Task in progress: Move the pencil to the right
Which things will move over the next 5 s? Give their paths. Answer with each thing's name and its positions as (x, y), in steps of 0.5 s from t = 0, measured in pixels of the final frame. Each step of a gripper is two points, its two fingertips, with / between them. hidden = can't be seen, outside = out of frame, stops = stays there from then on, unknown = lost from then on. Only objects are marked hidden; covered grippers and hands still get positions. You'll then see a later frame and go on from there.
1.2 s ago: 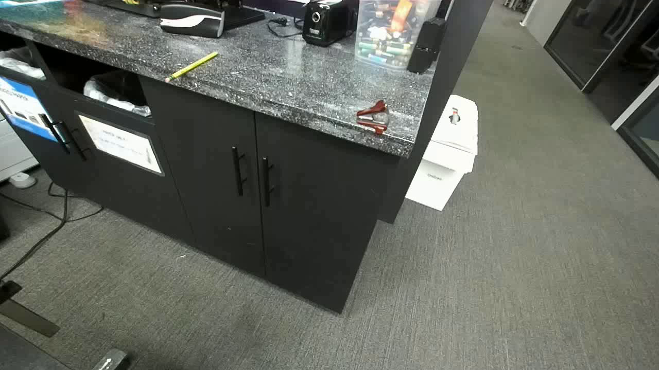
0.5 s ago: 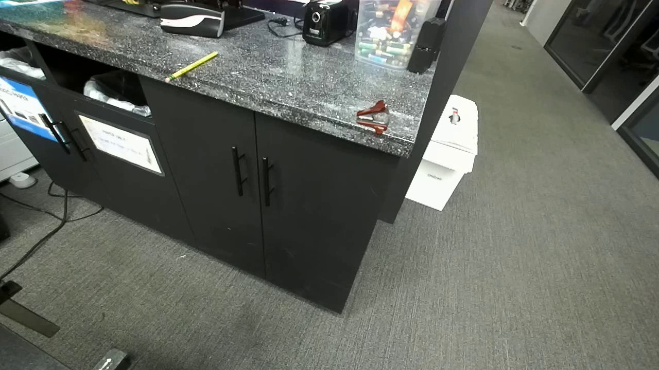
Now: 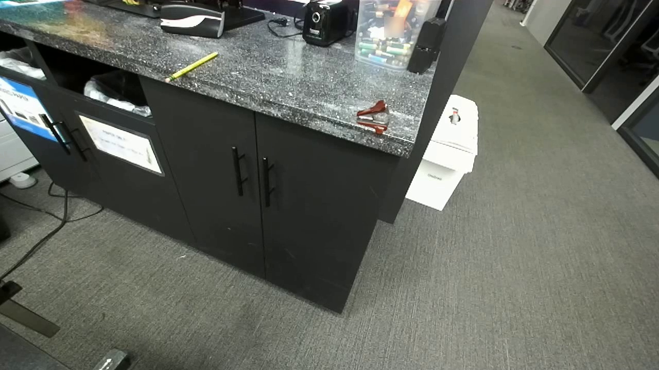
yellow pencil: (193, 66) (193, 66) (193, 66) (193, 66) (193, 66) (193, 66) (194, 61) (196, 57) (226, 34) (272, 33) (301, 45)
gripper: outside outside outside (226, 49)/(187, 43) (217, 67)/(179, 56) (211, 73)/(181, 64) (198, 67)/(189, 64) (201, 57)/(198, 56) (231, 34)/(227, 33) (277, 33)/(275, 31) (308, 48)/(305, 47)

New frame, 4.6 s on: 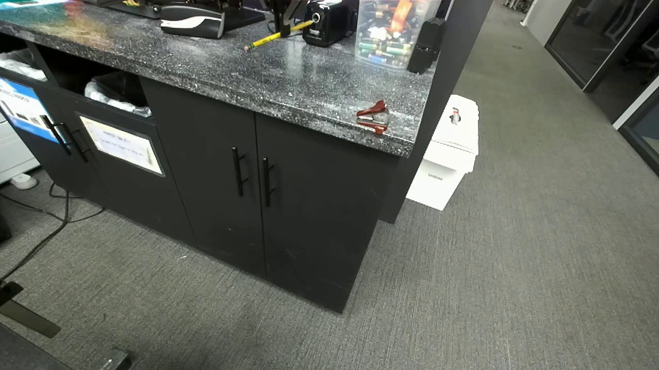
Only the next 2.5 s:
yellow pencil: (281, 34) (305, 49) (314, 68) (321, 85) (321, 94) (321, 94)
gripper: (285, 36)/(283, 34) (312, 51)/(309, 49) (322, 66)/(320, 64) (326, 91)/(324, 88) (331, 102)/(320, 87) (305, 89)/(288, 65)

